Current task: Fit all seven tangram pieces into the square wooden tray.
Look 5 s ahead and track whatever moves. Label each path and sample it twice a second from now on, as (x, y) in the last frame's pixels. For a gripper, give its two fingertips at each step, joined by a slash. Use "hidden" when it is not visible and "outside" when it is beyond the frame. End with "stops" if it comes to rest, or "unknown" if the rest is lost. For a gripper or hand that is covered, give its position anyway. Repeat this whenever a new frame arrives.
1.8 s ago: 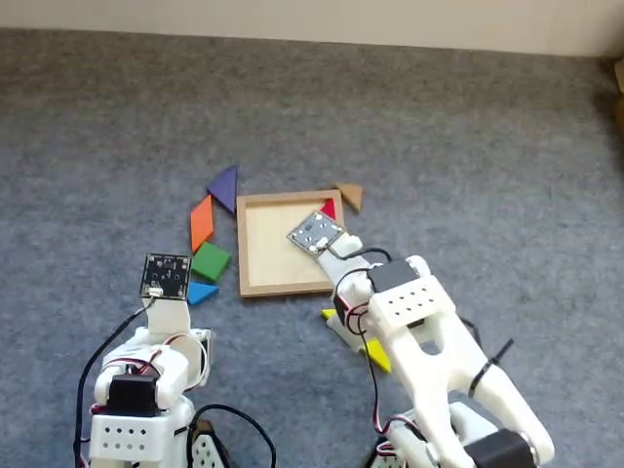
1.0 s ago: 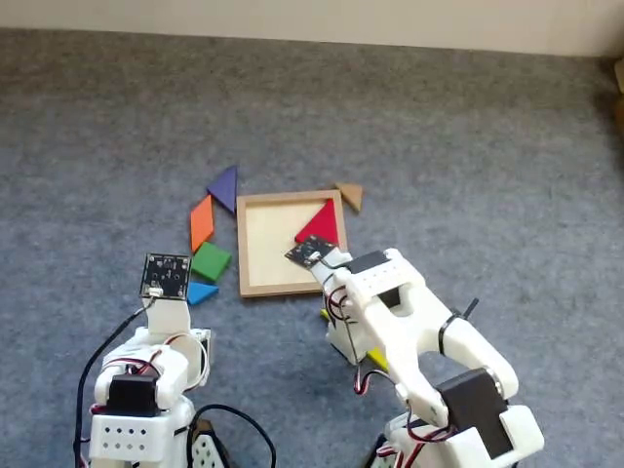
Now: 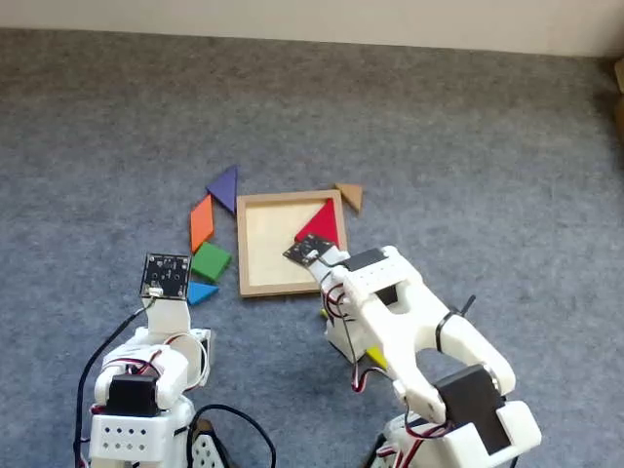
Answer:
large yellow triangle: (365, 331) (367, 329) (370, 328) (370, 328) (370, 329) (370, 329) (370, 329) (370, 329) (370, 328) (368, 325) (364, 312)
right gripper: (354, 360)/(385, 327) (352, 352)/(383, 321) (351, 346)/(381, 316) (353, 348)/(381, 318) (359, 355)/(383, 326) (359, 354)/(382, 326) (358, 352)/(381, 326) (358, 352)/(381, 326) (357, 351)/(381, 324) (357, 347)/(381, 321) (357, 338)/(381, 311)

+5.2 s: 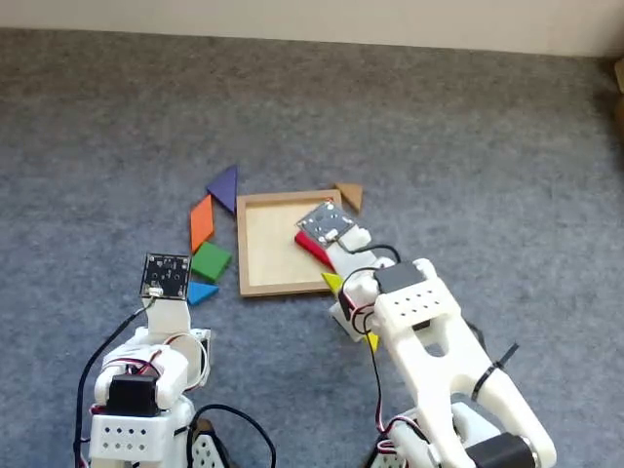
large yellow triangle: (362, 304) hidden (298, 256) (298, 257) (296, 259) (295, 261) (295, 264) (298, 273) stops
right gripper: (356, 333)/(380, 305) (325, 291)/(344, 262) (300, 276)/(315, 245) (293, 275)/(308, 245) (289, 274)/(308, 246) (286, 273)/(309, 247) (283, 274)/(308, 250) (277, 276)/(299, 252) (294, 261)/(317, 242) (316, 243)/(342, 228) (339, 224)/(367, 214)

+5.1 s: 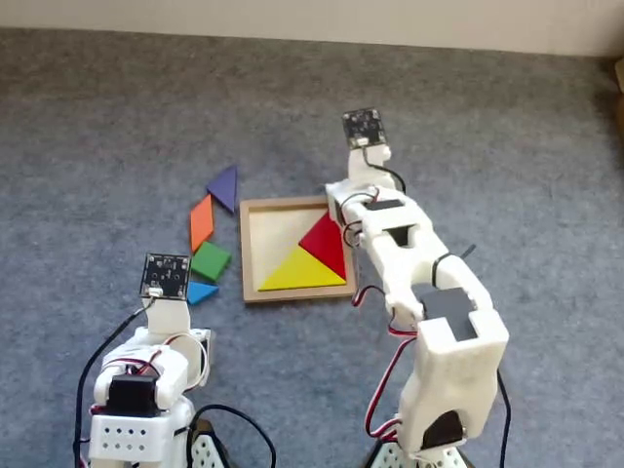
right gripper: (343, 220)/(372, 212) (351, 220)/(380, 212) (359, 220)/(388, 213) (366, 220)/(394, 214) (366, 222)/(390, 215) (368, 222)/(389, 216) (356, 225)/(377, 219) (321, 240)/(342, 234) (286, 254)/(307, 248) (265, 264)/(286, 257) (254, 270)/(275, 262)

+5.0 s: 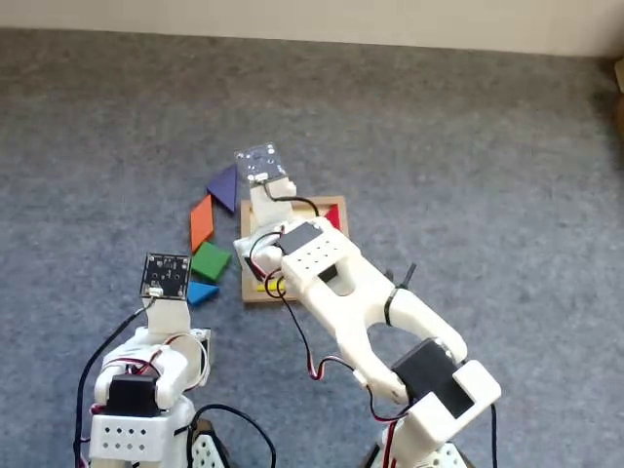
left gripper: (177, 337)/(189, 337) (177, 337)/(189, 337) (177, 337)/(189, 337) (177, 337)/(189, 337) (177, 337)/(189, 337) (177, 337)/(189, 337) (177, 337)/(189, 337) (177, 337)/(189, 337) (175, 336)/(186, 336) (167, 333)/(179, 333) (160, 330)/(172, 330)
right gripper: (254, 270)/(275, 262) (266, 265)/(287, 255) (268, 267)/(289, 255) (269, 268)/(292, 254) (328, 260)/(355, 250) (370, 266)/(398, 260) (387, 293)/(409, 290) (404, 320)/(421, 320) (414, 337)/(428, 338) stops

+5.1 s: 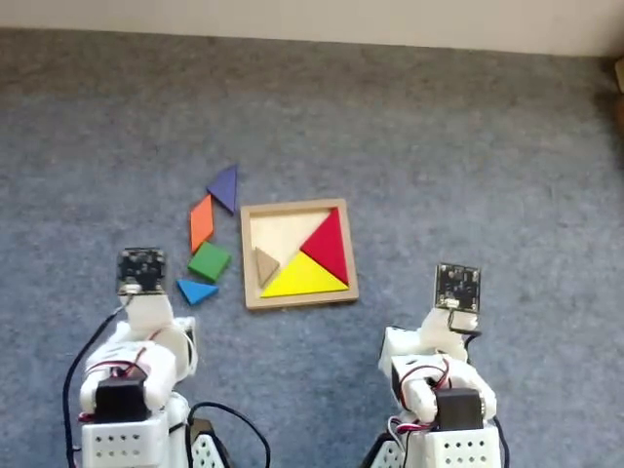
green square: (210, 261) (210, 261) (210, 261) (210, 261) (212, 261) (214, 260) hidden hidden hidden (276, 240) (276, 245)
left gripper: (159, 330)/(171, 330) (149, 314)/(161, 316) (157, 289)/(182, 298) (182, 265)/(222, 283) (189, 261)/(226, 279) (197, 257)/(230, 275) (216, 251)/(248, 268) (237, 245)/(269, 261) (256, 239)/(288, 255) (253, 227)/(287, 241) (244, 223)/(273, 234)

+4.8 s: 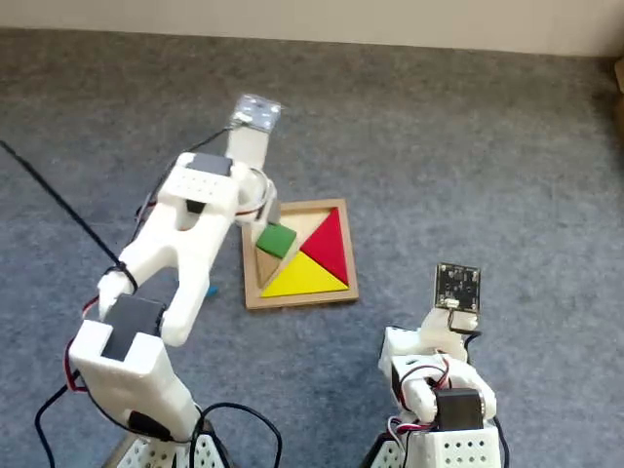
green square: (276, 240) (276, 254) stops
small blue triangle: (196, 291) (196, 291) (196, 291) (196, 291) (196, 291) (196, 290) (197, 289) (192, 289) (181, 291) stops
left gripper: (240, 214)/(274, 224) (250, 237)/(271, 249) (248, 261)/(269, 273) (209, 264)/(238, 281) (183, 277)/(208, 309) (182, 283)/(202, 328) (183, 279)/(200, 320) (185, 278)/(199, 310) (186, 278)/(200, 300) (172, 271)/(200, 303) (163, 279)/(187, 313)

